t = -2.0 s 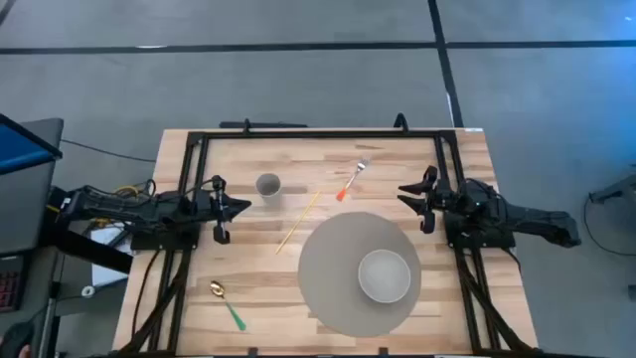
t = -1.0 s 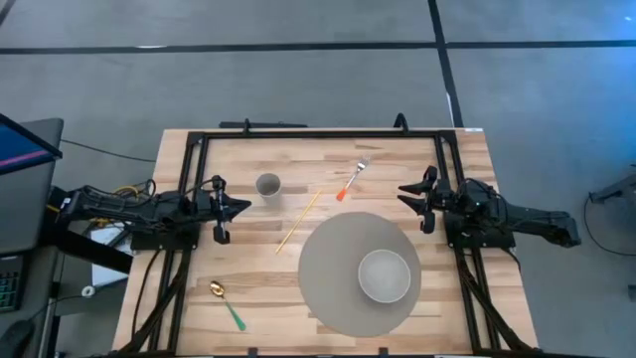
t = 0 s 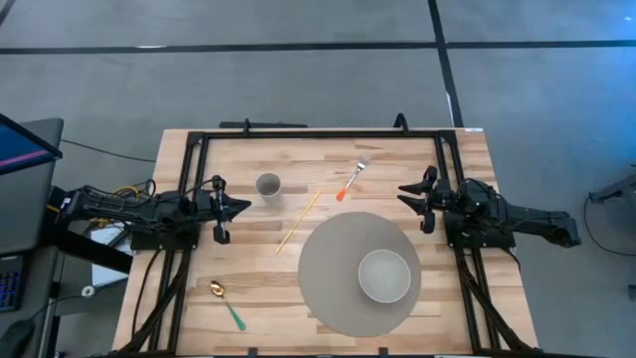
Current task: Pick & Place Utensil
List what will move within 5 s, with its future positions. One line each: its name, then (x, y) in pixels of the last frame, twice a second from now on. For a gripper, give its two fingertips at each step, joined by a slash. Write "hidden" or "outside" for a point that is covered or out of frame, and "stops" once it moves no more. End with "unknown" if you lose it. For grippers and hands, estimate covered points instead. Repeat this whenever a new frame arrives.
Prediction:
robot's left gripper: (251, 203)/(251, 204) (251, 203)/(251, 204) (251, 203)/(251, 204) (251, 203)/(251, 204) (251, 203)/(251, 204) (251, 203)/(251, 204) (251, 203)/(251, 204) (251, 203)/(251, 204) (251, 203)/(251, 203) (247, 198)/(247, 199) (244, 191)/(245, 196)
robot's right gripper: (397, 196)/(398, 188) (397, 196)/(398, 188) (397, 196)/(398, 188) (397, 196)/(398, 188) (397, 196)/(398, 188) (397, 196)/(398, 188) (397, 196)/(398, 188) (397, 196)/(398, 188) (397, 196)/(398, 188) (398, 195)/(399, 187) (413, 194)/(412, 185)

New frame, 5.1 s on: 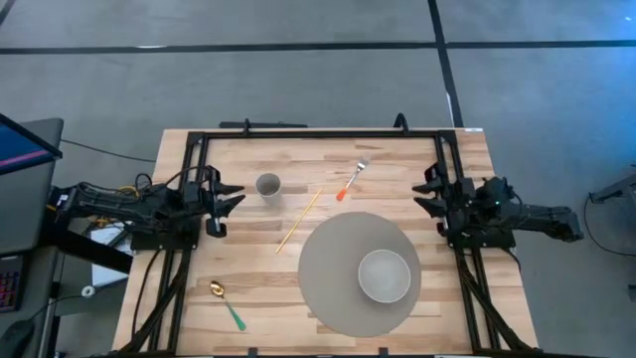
round gray placemat: (360, 274) (360, 274) (360, 274) (360, 274) (360, 274) (360, 274) (357, 275) (347, 280) (337, 289) (337, 284) (338, 282)
gray bowl: (384, 275) (384, 275) (384, 275) (384, 275) (384, 275) (384, 275) (382, 275) (370, 280) (345, 301) (336, 297) (337, 302)
robot's left gripper: (245, 188)/(246, 196) (265, 176)/(270, 188) (266, 176)/(270, 188) (261, 171)/(267, 183) (257, 163)/(263, 176) (258, 164)/(263, 177) (258, 164)/(263, 177) (258, 165)/(263, 177) stops
robot's right gripper: (414, 198)/(412, 189) (381, 221)/(380, 213) (375, 271)/(374, 262) (377, 286)/(378, 273) (376, 304)/(378, 292) (376, 308)/(377, 296) (376, 305)/(377, 294) (366, 305)/(366, 303) (350, 326)/(350, 326) (346, 322)/(345, 322) (352, 327)/(350, 321)

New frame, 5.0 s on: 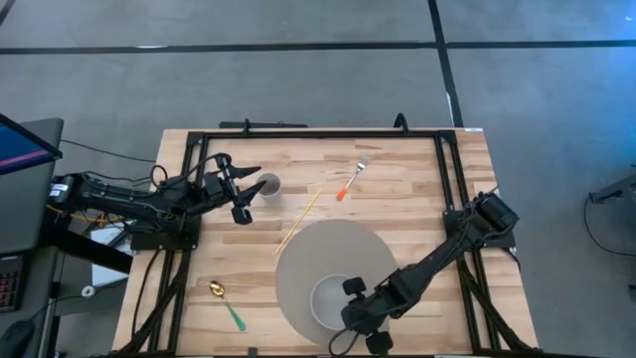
gold spoon with green handle: (228, 305) (228, 305) (228, 305) (228, 305) (228, 305) (228, 305) (228, 305) (228, 304) (229, 302) (227, 301) (244, 287)
robot's left gripper: (262, 168)/(267, 180) (262, 168)/(267, 181) (263, 170)/(267, 182) (268, 186)/(270, 197) (297, 207)/(298, 216) (289, 243)/(289, 254) (250, 300)/(248, 309) (228, 310)/(225, 317) (236, 304)/(233, 311) (232, 298)/(229, 305) (249, 292)/(249, 292)
robot's right gripper: (352, 327)/(350, 321) (354, 326)/(352, 319) (353, 289)/(351, 283) (366, 236)/(366, 230) (361, 208)/(362, 203) (359, 200)/(360, 195) stops

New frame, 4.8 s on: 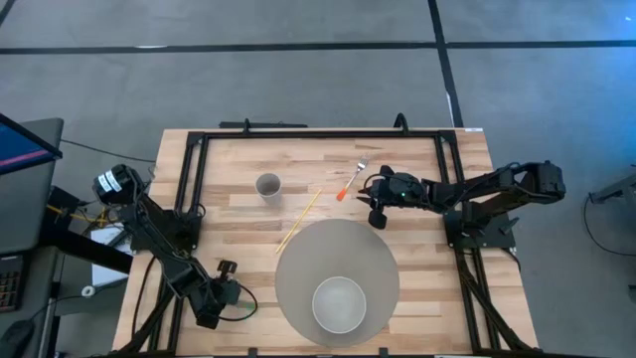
gray bowl: (339, 304) (339, 304) (339, 304) (338, 303) (337, 301) (337, 301) (348, 295) (349, 291) stops
gold spoon with green handle: (225, 299) (273, 267) (313, 272) (336, 279) (340, 283) (351, 291) (363, 295) (340, 281) (333, 283) (339, 297) (344, 306)
robot's left gripper: (236, 297)/(235, 299) (284, 267)/(284, 267) (330, 262)/(330, 263) (347, 289)/(347, 290) (349, 282)/(349, 284) (349, 285)/(347, 289) (349, 283)/(347, 288) (340, 291)/(340, 292) (341, 295)/(341, 295) (341, 270)/(341, 270) (334, 264)/(334, 264)
robot's right gripper: (356, 198)/(357, 193) (355, 197)/(356, 192) (355, 196)/(356, 191) (355, 196)/(356, 191) (355, 197)/(356, 192) (355, 197)/(356, 192) (355, 197)/(356, 192) (355, 197)/(356, 192) (352, 200)/(353, 194) (366, 258)/(364, 255) (359, 262)/(359, 262)

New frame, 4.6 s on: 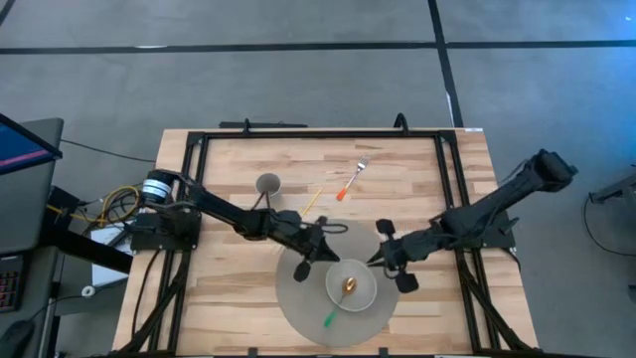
gold spoon with green handle: (341, 300) (345, 308) (350, 316) (352, 313) (350, 298) (350, 288) stops
robot's left gripper: (338, 262)/(338, 262) (335, 265)/(335, 265) (339, 253)/(339, 253) (334, 261)/(334, 261) (335, 259)/(335, 259) (337, 246)/(337, 246) (319, 216)/(319, 222) (288, 197)/(288, 204) stops
robot's right gripper: (367, 263)/(367, 261) (358, 261)/(358, 260) (355, 254)/(355, 254) (356, 278)/(356, 278) (345, 271)/(345, 271) (347, 255)/(347, 255) (354, 204)/(355, 197) (357, 188)/(358, 176) (348, 183)/(347, 172) (345, 179)/(344, 170) (350, 188)/(349, 176)

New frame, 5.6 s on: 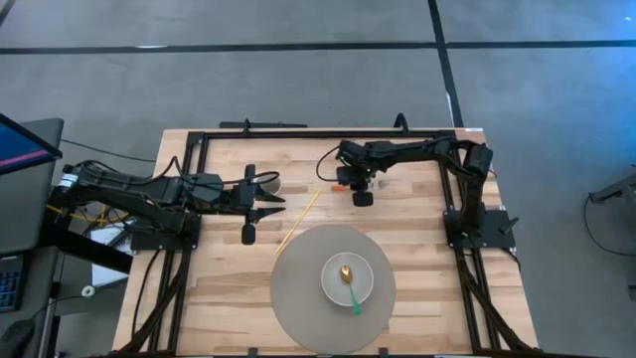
fork with orange handle: (359, 186) (353, 190) (345, 199) (333, 238) (332, 253) (334, 262) (337, 267) (340, 270) stops
robot's left gripper: (285, 201)/(285, 207) (285, 201)/(285, 208) (284, 204)/(284, 211) (284, 207)/(284, 214) (284, 207)/(284, 213) (284, 207)/(284, 213) (285, 206)/(285, 213) (285, 206)/(285, 213) (285, 206)/(285, 212) (280, 190)/(282, 196) (274, 182)/(276, 186)
robot's right gripper: (351, 190)/(350, 189) (344, 195)/(344, 195) (339, 196)/(339, 196) (329, 234)/(329, 234) (326, 257)/(326, 257) (328, 258)/(328, 258) (329, 263)/(329, 260) (331, 268)/(331, 261) (341, 250)/(341, 243) (363, 217)/(363, 209) (369, 200)/(370, 194)

